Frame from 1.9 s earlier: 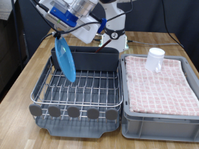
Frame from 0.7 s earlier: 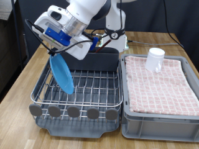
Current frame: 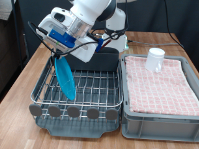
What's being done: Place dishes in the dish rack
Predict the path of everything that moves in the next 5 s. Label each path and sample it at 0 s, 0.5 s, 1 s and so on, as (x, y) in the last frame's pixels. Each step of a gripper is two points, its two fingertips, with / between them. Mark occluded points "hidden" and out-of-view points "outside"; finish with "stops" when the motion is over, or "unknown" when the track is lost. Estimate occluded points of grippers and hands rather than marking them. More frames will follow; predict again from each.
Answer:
gripper: (56, 57)/(56, 57) (60, 60)/(60, 60) (60, 59)/(60, 59) (57, 55)/(67, 60) (59, 47)/(81, 54) (65, 32)/(89, 37) (78, 19)/(103, 22) (107, 12)/(132, 14) (118, 12)/(143, 13) (137, 14)/(161, 15) (144, 18)/(166, 18)

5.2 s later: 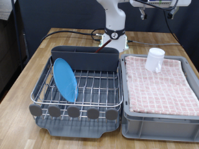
white mug: (155, 60) (155, 60) (155, 60) (155, 60) (155, 60) (155, 60) (155, 60) (155, 60) (155, 60) (155, 60) (156, 54)
gripper: (145, 19)/(167, 19) (145, 23)/(166, 23) (152, 39)/(172, 37) (152, 45)/(172, 44) (155, 56)/(175, 54) (155, 63)/(175, 61) (153, 66)/(172, 65) (149, 67)/(168, 66) (150, 68)/(163, 67) (155, 68)/(157, 68) (157, 62)/(159, 62)

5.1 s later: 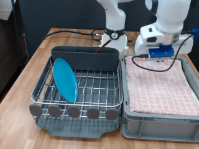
white mug: (156, 53) (152, 52) (147, 50) (143, 49) (136, 57) (132, 66) (127, 73) (123, 78) (121, 85) (118, 91) (117, 101)
gripper: (158, 60)/(159, 60) (156, 55)/(158, 55) (154, 54)/(157, 54) (145, 54)/(147, 55) (137, 63)/(139, 63) (134, 72)/(137, 72) (129, 78)/(131, 78) (124, 83)/(127, 83) (122, 90)/(124, 90) (119, 96)/(121, 96) (117, 105)/(120, 105)

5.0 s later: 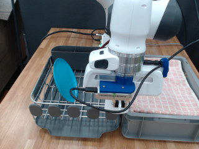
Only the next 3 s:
white mug: (117, 101) (116, 106) (113, 112) (112, 115) (112, 118) (111, 121) (111, 121)
gripper: (117, 105)/(120, 105) (116, 111)/(119, 111) (113, 117)/(115, 117) (111, 119)/(113, 120) (104, 119)/(120, 119) (101, 114)/(129, 113) (100, 106)/(129, 104)

